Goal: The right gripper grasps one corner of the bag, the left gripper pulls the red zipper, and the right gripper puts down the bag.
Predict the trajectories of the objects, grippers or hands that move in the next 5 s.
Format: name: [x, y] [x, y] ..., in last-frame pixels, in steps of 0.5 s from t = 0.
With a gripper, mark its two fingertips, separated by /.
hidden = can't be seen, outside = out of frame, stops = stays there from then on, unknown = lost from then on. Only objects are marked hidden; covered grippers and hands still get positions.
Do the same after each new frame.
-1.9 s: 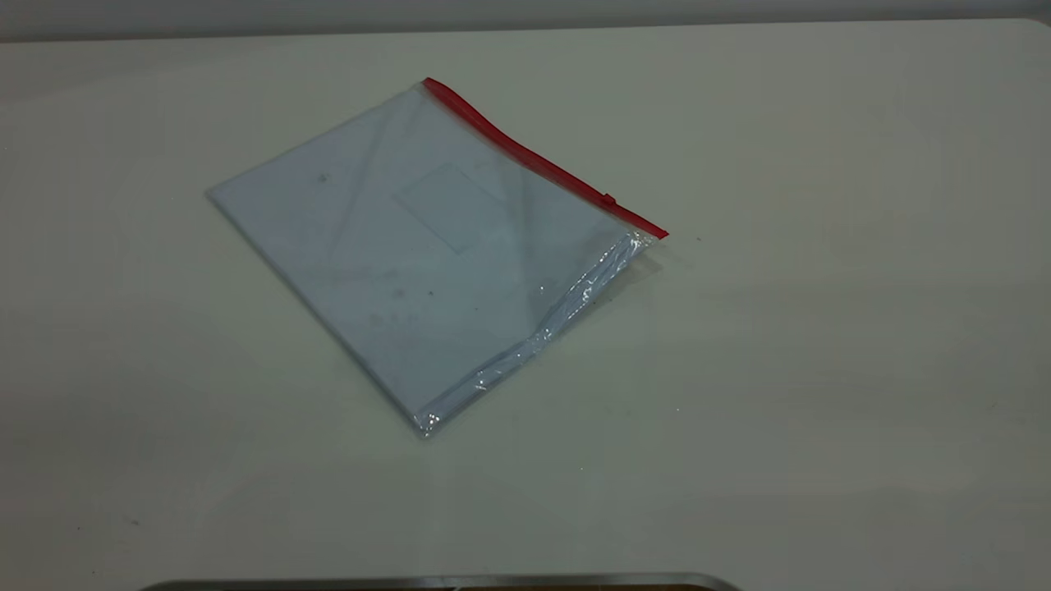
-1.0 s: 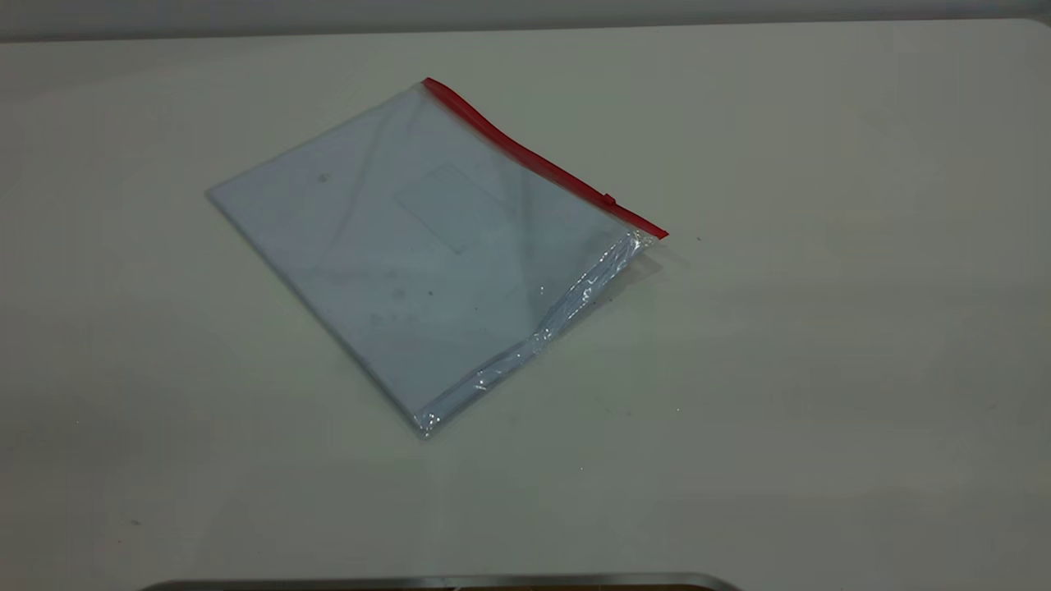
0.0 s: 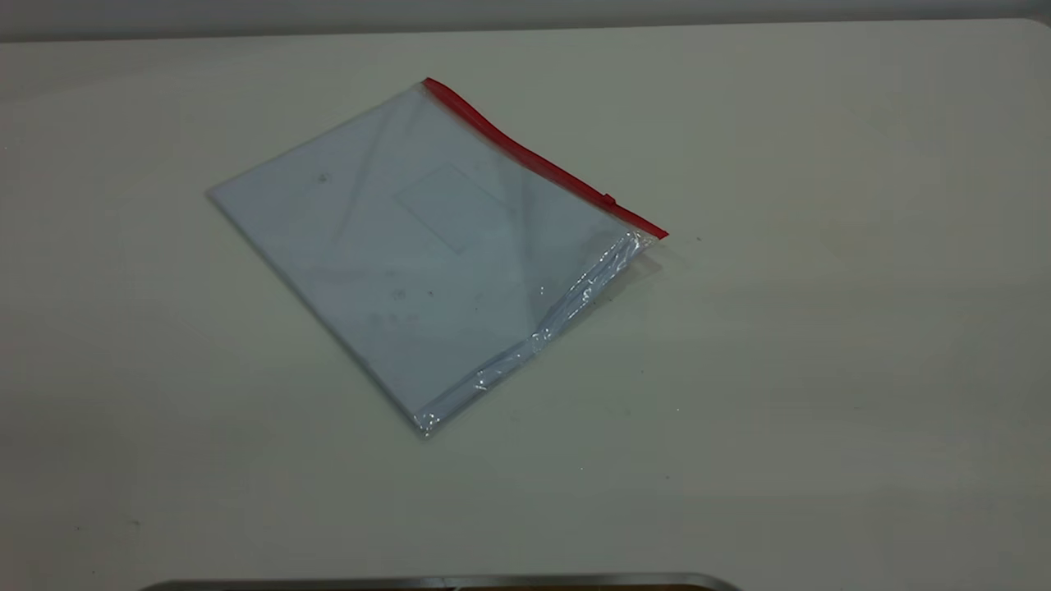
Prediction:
clear plastic bag with red zipper: [430, 245] [430, 245] [430, 245] [430, 245] [430, 244] [429, 244] [426, 244] [410, 252] [395, 266] [392, 316] [389, 366]
robot's right gripper: outside outside outside [1014, 33]/outside [809, 172]/[861, 200] [704, 236]/[747, 259] [592, 247]/[634, 263] [598, 255]/[601, 257] [530, 268]/[532, 269] [578, 321]/[579, 322] [528, 312]/[530, 313]

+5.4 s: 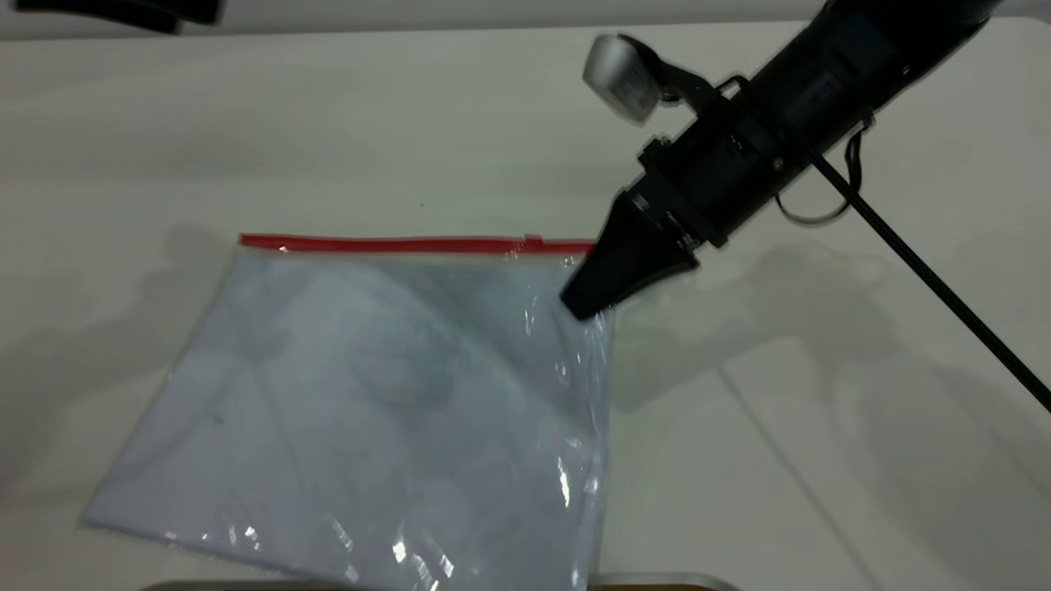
clear plastic bag with red zipper: [386, 410] [359, 395] [331, 381] [303, 367] [310, 367] [320, 364] [356, 331] [390, 281] [428, 251] [454, 242] [473, 262]
robot's left gripper: [179, 13]/[219, 4] [402, 74]/[422, 74] [419, 146]/[424, 151] [453, 183]/[456, 194] [439, 193]/[440, 205] [440, 198]/[440, 200] [398, 163]/[399, 165] [296, 143]/[297, 144] [192, 194]/[194, 196] [190, 190]/[193, 192] outside
robot's right gripper: [576, 310]/[577, 311] [506, 282]/[508, 280] [487, 271]/[489, 270] [458, 250]/[460, 249] [465, 252]/[467, 251] [476, 245]/[478, 244] [496, 179]/[498, 178] [515, 94]/[517, 95] [552, 45]/[554, 46] [555, 43]/[558, 44] [585, 67]/[590, 69]

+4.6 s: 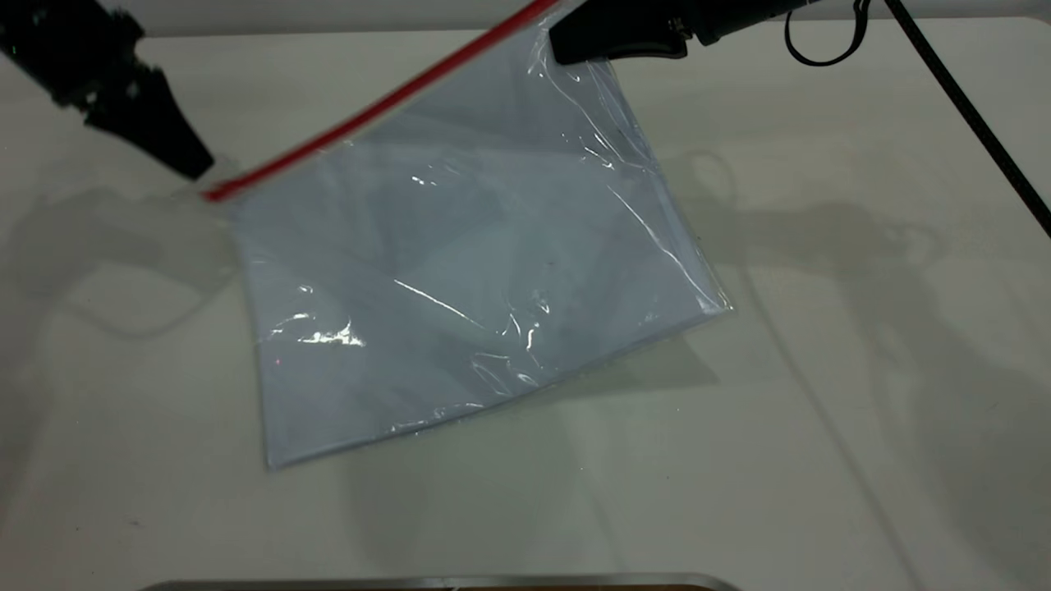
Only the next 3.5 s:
clear plastic bag with red zipper: [460, 241] [478, 270] [486, 282] stops
robot's left gripper: [200, 161]/[205, 164] outside outside outside outside outside outside outside
robot's right gripper: [561, 46]/[563, 47] [614, 92]/[628, 93] [695, 139]/[738, 144] outside outside outside outside outside

